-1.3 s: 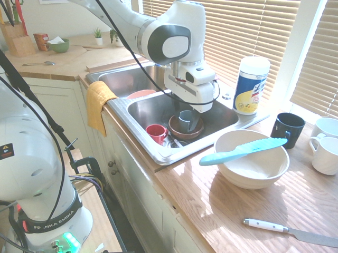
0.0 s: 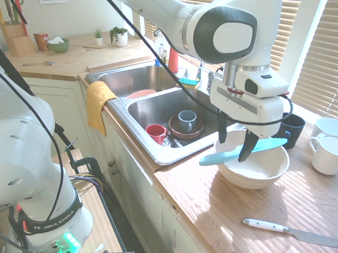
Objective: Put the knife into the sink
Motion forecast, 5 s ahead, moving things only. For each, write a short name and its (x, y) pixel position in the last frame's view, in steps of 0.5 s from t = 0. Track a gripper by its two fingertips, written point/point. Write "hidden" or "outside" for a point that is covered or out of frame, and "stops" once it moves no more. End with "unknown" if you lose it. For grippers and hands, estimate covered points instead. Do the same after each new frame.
light blue plastic knife: (243, 151) (243, 151) (243, 151) (242, 138) (241, 124) (237, 114) (224, 120) (210, 126) (199, 132) (196, 135) hidden
gripper: (243, 158)/(224, 141) (246, 169)/(228, 150) (240, 167)/(225, 152) (237, 163)/(227, 153) (234, 158)/(231, 155) (227, 113)/(223, 111) (194, 102)/(191, 101) (193, 126)/(191, 124) (193, 139)/(191, 137) (189, 148)/(187, 147) (188, 153)/(186, 151)

